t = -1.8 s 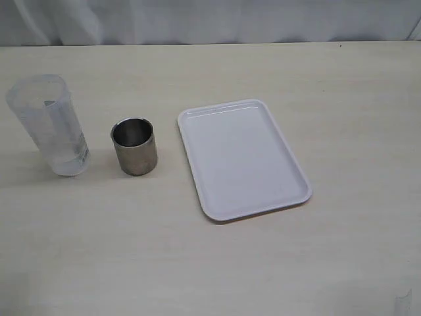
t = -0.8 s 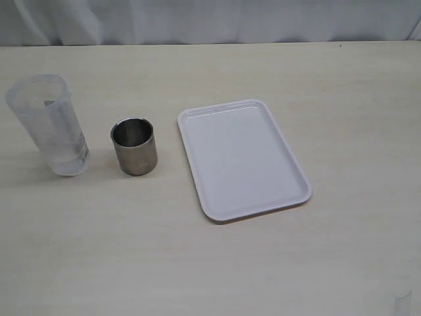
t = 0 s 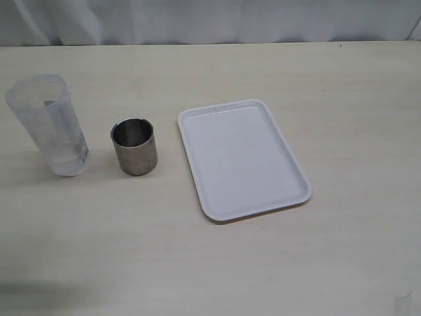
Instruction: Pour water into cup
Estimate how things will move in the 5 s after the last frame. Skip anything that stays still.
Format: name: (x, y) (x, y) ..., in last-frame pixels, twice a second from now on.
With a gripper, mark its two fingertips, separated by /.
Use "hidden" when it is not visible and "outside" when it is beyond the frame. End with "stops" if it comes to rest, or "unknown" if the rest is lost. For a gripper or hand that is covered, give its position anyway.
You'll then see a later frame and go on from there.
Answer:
robot's left gripper: outside outside/(48, 135) (18, 128)/(77, 144) (32, 115)/(87, 130) (41, 111)/(94, 126) (38, 101)/(92, 115) (49, 104)/(86, 114) stops
robot's right gripper: outside outside outside outside outside outside outside (341, 83)/(397, 41) (186, 117)/(214, 76) (143, 150)/(166, 110) (128, 155)/(149, 117)

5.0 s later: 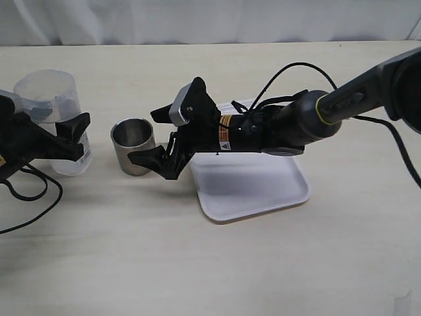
clear plastic container: (55, 122) (55, 122) (55, 122) (55, 122) (60, 114) (73, 93) (79, 87) (80, 86) (80, 85) (81, 83) (81, 81)
steel cup: (134, 147) (135, 144) (135, 144) (134, 145) (133, 142) (129, 134) (124, 138) (123, 142) (122, 140) (121, 138) (121, 135)
robot's left gripper: (52, 104)/(89, 116) (53, 104)/(89, 116) (53, 104)/(89, 116) (53, 104)/(89, 116) (66, 101)/(100, 116) (73, 66)/(106, 94) (80, 64)/(108, 100) (82, 58)/(107, 96) (84, 56)/(106, 95) (86, 53)/(105, 93) (88, 51)/(103, 90)
robot's right gripper: (128, 155)/(149, 117) (115, 159)/(136, 122) (111, 164)/(131, 128) (111, 163)/(130, 128) (110, 162)/(123, 131) (107, 153)/(122, 124) (101, 158)/(115, 128) (102, 166)/(114, 134) (100, 162)/(112, 131) (99, 160)/(113, 129) (99, 157)/(113, 125)

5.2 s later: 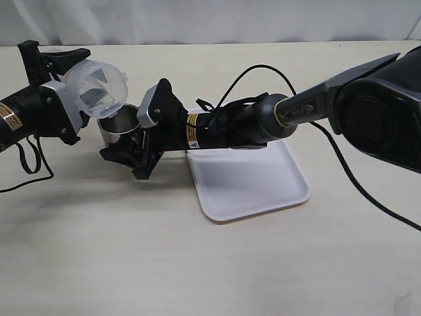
clear plastic container: (82, 81) (83, 80) (84, 79) (83, 75) (82, 70) (82, 70) (84, 72) (85, 72) (89, 73) (87, 62) (79, 42)
robot's left gripper: (88, 51)/(103, 90) (90, 49)/(101, 87) (91, 50)/(100, 87) (92, 50)/(99, 85) (92, 43)/(98, 79) (96, 45)/(99, 78) (99, 47)/(100, 79) (101, 49)/(102, 81) (109, 51)/(109, 83) (104, 48)/(109, 83) (74, 21)/(109, 52)
robot's right gripper: (100, 153)/(114, 122) (100, 154)/(114, 122) (101, 156)/(114, 125) (101, 156)/(115, 125) (102, 160)/(115, 128) (103, 161)/(116, 129) (102, 159)/(116, 127) (102, 156)/(116, 125) (102, 156)/(116, 125) stops

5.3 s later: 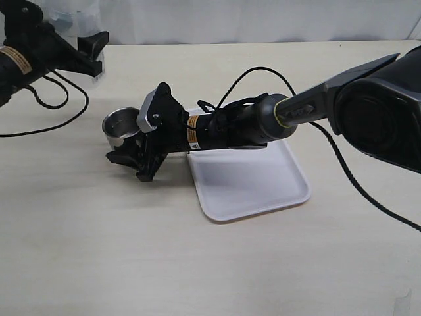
clear plastic container: (74, 30) (80, 30) (84, 36) (85, 47) stops
steel cup: (126, 136) (126, 135) (126, 134) (126, 134) (126, 133) (125, 124) (121, 103) (136, 92) (178, 91) (216, 94) (228, 105)
robot's left gripper: (74, 18)/(109, 35) (76, 17)/(108, 24) (79, 30)/(110, 35) (84, 37)/(114, 43) (76, 62)/(119, 70) (19, 54)/(71, 62) (2, 39)/(22, 40) (0, 29)/(0, 29) outside stops
robot's right gripper: (106, 155)/(120, 124) (105, 153)/(120, 122) (106, 153)/(120, 122) (106, 153)/(120, 122) (106, 153)/(120, 122) (105, 148)/(119, 117) (98, 119)/(114, 86) (110, 113)/(127, 83) (157, 102)/(175, 78) (201, 106)/(219, 85) (205, 116)/(222, 96)

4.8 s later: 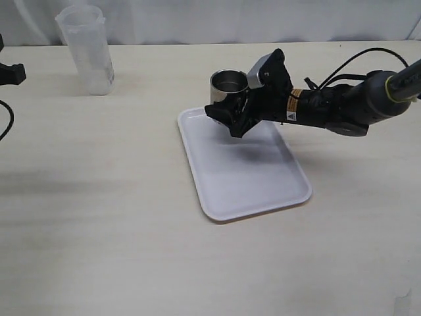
steel cup: (228, 97) (227, 110) (227, 114) stops
robot's right gripper: (205, 108)/(222, 87) (205, 122)/(222, 101) (204, 124)/(221, 103) (203, 126)/(225, 101) (201, 100)/(227, 71) (231, 16)/(234, 14) outside outside outside outside outside

